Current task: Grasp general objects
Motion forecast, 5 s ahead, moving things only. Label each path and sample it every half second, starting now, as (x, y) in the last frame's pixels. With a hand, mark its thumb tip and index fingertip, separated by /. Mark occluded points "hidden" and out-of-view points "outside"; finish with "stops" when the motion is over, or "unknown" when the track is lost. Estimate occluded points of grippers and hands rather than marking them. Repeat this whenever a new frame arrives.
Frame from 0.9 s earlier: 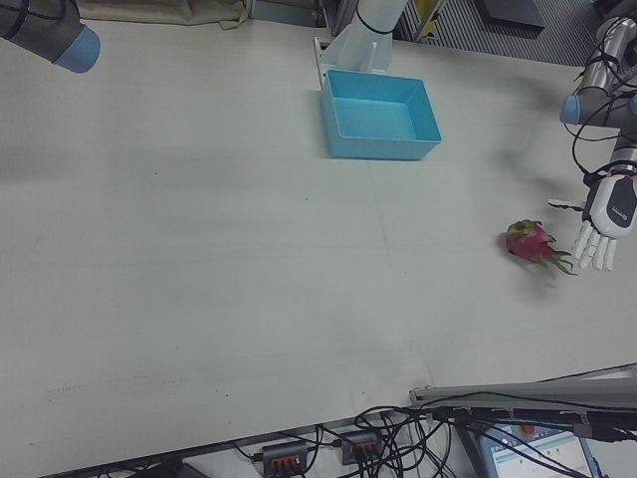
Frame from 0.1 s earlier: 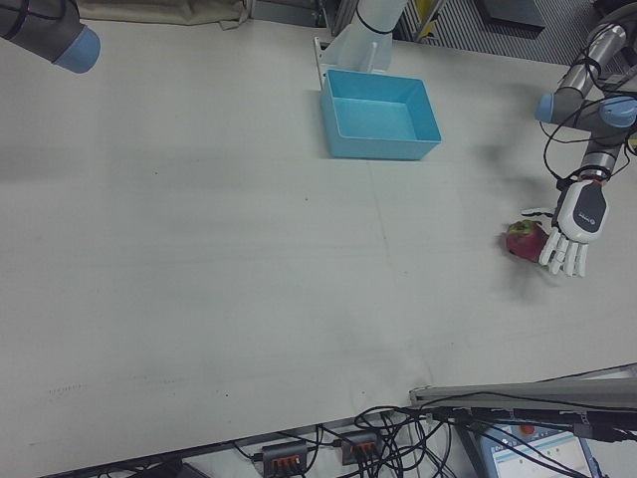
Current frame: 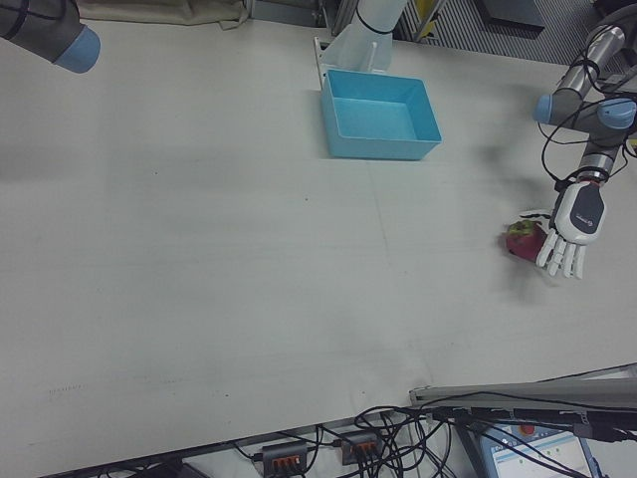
pink dragon fruit: (532, 244) (532, 244) (532, 243) (534, 240) (533, 236) (503, 214) (466, 185) (436, 144) (405, 102) (398, 88) (390, 86)
white five-fingered robot hand: (520, 215)/(539, 266) (512, 217)/(525, 269) (510, 222)/(517, 269) (506, 219)/(518, 260) (502, 219)/(518, 251) (479, 196)/(485, 224) (449, 162)/(443, 189) (431, 114)/(412, 142) (403, 72)/(380, 96) (397, 58)/(373, 80) (415, 64)/(390, 92)

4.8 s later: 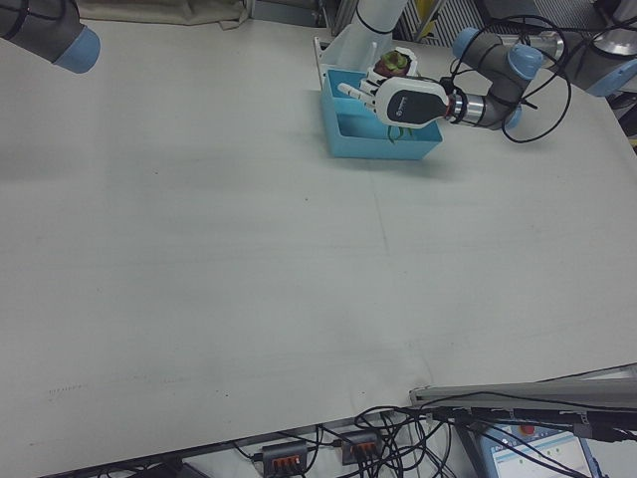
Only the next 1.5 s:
pink dragon fruit: (395, 81) (385, 92) (374, 104) (365, 114)
white five-fingered robot hand: (394, 50)/(369, 72) (439, 80)/(413, 115) (483, 110)/(458, 159) (521, 135)/(495, 195)

